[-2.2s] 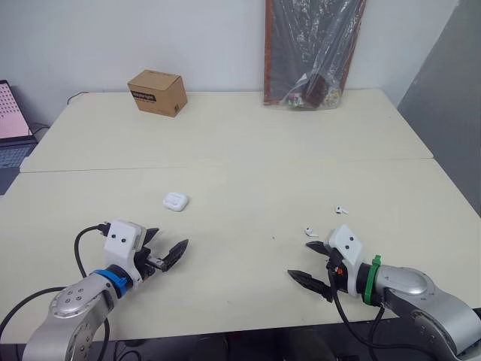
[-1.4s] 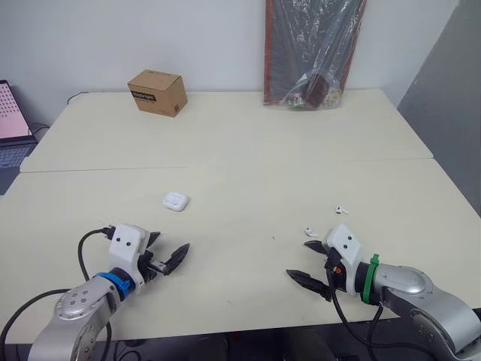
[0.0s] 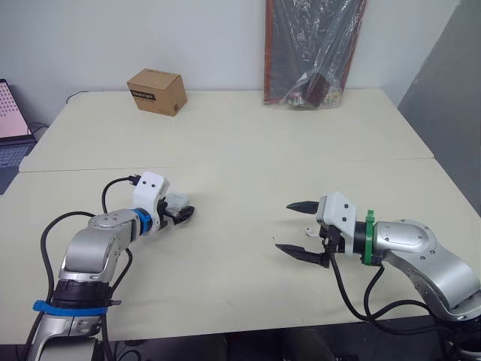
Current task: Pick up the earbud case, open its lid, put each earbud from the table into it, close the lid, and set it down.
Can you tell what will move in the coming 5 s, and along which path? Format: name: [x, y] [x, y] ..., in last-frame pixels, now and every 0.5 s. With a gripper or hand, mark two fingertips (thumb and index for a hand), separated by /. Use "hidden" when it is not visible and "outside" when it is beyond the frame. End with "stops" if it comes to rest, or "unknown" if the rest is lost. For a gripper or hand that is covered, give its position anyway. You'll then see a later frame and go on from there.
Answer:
white earbud case: [176, 202] [180, 202] [202, 192] [223, 182] [242, 174] [247, 174] [249, 174] [248, 174] [247, 182] [248, 197] [248, 208]
left gripper: [168, 197]/[194, 208] [171, 197]/[193, 206] [196, 183]/[213, 200] [220, 169]/[234, 193] [241, 160]/[250, 190] [247, 159]/[253, 192] [250, 159]/[255, 191] [247, 160]/[255, 196] [241, 170]/[251, 206] [239, 185]/[245, 209] [239, 197]/[242, 216]
right gripper: [286, 207]/[275, 244] [284, 207]/[273, 244] [278, 199]/[265, 225] [272, 191]/[257, 207] [246, 184]/[241, 184] [240, 183]/[235, 181] [241, 183]/[236, 181] [243, 182]/[239, 181] [244, 187]/[239, 190] [250, 195]/[244, 206] [252, 201]/[245, 218]
human hand: outside outside outside [18, 146]/[35, 140] outside outside outside outside [8, 141]/[21, 135] outside outside

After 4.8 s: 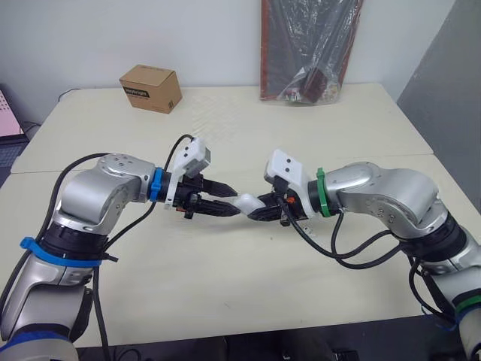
white earbud case: [250, 205] [245, 211] [244, 213] [243, 214] [243, 213] [243, 214] [245, 211] [243, 203] [241, 197] stops
left gripper: [238, 195]/[241, 211] [240, 201]/[242, 224] [238, 205]/[241, 222] [237, 205]/[240, 222] [237, 205]/[240, 221] [237, 205]/[240, 223] [238, 204]/[242, 219] [239, 199]/[242, 211] [238, 195]/[242, 205] stops
right gripper: [253, 199]/[247, 216] [250, 203]/[243, 221] [248, 206]/[241, 225] [247, 206]/[240, 225] [247, 205]/[241, 224] [247, 206]/[240, 225] [247, 201]/[240, 223] [253, 189]/[243, 209] [261, 180]/[249, 198] [257, 182]/[245, 199] [257, 179]/[245, 196]

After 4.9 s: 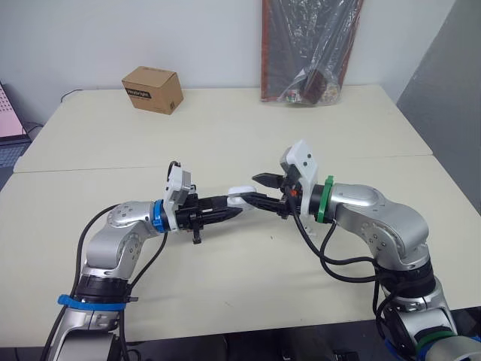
white earbud case: [242, 198] [233, 186] [229, 179] [232, 181] [233, 191] [234, 193] stops
white earbud: [311, 232] [311, 232] [311, 232] [311, 232] [311, 232] [310, 231] [312, 232] [315, 244] [313, 256] [314, 263] [316, 269]
left gripper: [239, 199]/[243, 209] [230, 187]/[235, 197] [226, 180]/[231, 191] [228, 182]/[233, 193] [230, 192]/[234, 202] [231, 195]/[236, 205] stops
right gripper: [252, 178]/[240, 196] [278, 183]/[267, 199] [296, 195]/[287, 211] [303, 219]/[294, 235] [305, 223]/[296, 239] [305, 227]/[300, 235] [307, 229]/[304, 236] [309, 240]/[308, 248] [306, 253]/[307, 261] [304, 252]/[308, 270] [304, 247]/[310, 274]

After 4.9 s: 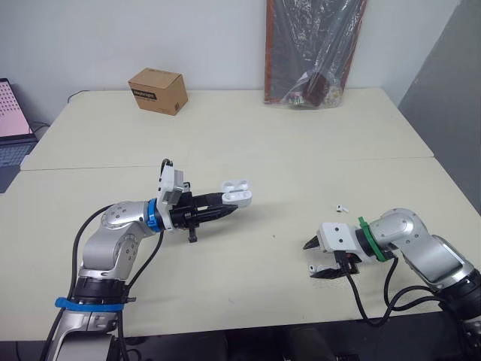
white earbud: [316, 269] [316, 269] [316, 269] [316, 269] [316, 269] [316, 269] [316, 269] [316, 269] hidden hidden [294, 229]
right gripper: [303, 248]/[310, 276] [308, 242]/[312, 268] [310, 233]/[312, 258] [310, 233]/[312, 257] [312, 249]/[316, 272] [311, 258]/[315, 276] [310, 262]/[313, 275] [310, 264]/[311, 273] [310, 265]/[311, 270] [310, 261]/[311, 266] [295, 235]/[294, 240]

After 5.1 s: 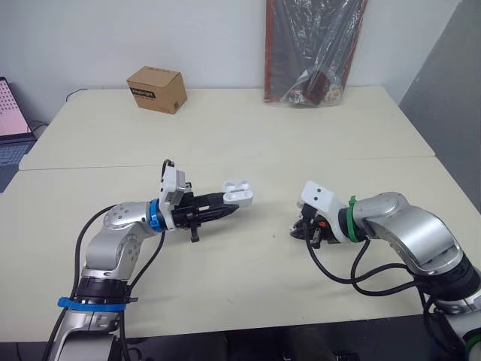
white earbud case: [238, 194] [238, 193] [237, 193] [238, 192] [237, 191] [237, 191] [237, 194] [237, 190] [240, 174] [245, 168] [247, 165]
white earbud: [294, 229] [277, 213] [277, 208] [276, 207] [270, 196] [272, 207] [274, 214] [274, 202] [250, 165] [242, 161] [240, 162]
left gripper: [234, 195]/[240, 205] [234, 194]/[240, 205] [234, 195]/[239, 205] [234, 193]/[240, 203] [234, 192]/[239, 202] [234, 192]/[240, 202] [234, 194]/[239, 205] [234, 191]/[240, 201] [238, 177]/[243, 187] [242, 171]/[249, 180] [244, 168]/[251, 178]
right gripper: [292, 229]/[290, 234] [274, 213]/[271, 217] [274, 208]/[271, 210] [274, 207]/[270, 209] [269, 195]/[264, 199] [272, 204]/[266, 210] [273, 211]/[268, 217] [272, 199]/[267, 205] [250, 163]/[243, 170] [242, 159]/[236, 165] [242, 160]/[233, 165]

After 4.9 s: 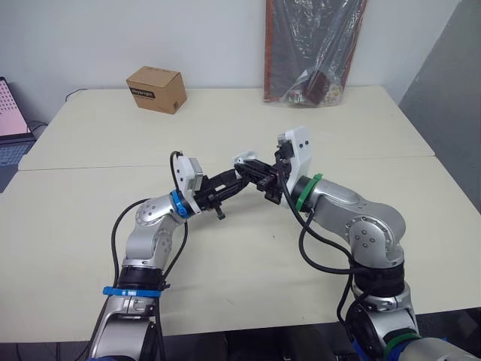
white earbud case: [247, 165] [246, 162] [244, 158] [243, 154] [240, 164] [238, 174] [236, 182] stops
white earbud: [240, 162] [240, 162] [240, 161] [240, 160] [236, 169] [232, 177] [230, 184] stops
white earbud: hidden hidden hidden hidden hidden hidden [342, 210] [342, 210] [342, 210] [342, 210] [327, 218]
left gripper: [244, 168]/[251, 178] [242, 165]/[250, 176] [240, 162]/[248, 173] [238, 159]/[247, 171] [236, 168]/[244, 179] [235, 177]/[241, 187] [234, 184]/[240, 194] stops
right gripper: [241, 160]/[234, 165] [243, 158]/[232, 165] [244, 156]/[231, 165] [246, 154]/[230, 165] [282, 166]/[266, 176] [319, 177]/[303, 187] [342, 190]/[327, 200] [344, 198]/[330, 211] [342, 201]/[330, 212] [340, 206]/[333, 211] [324, 214]/[320, 221]

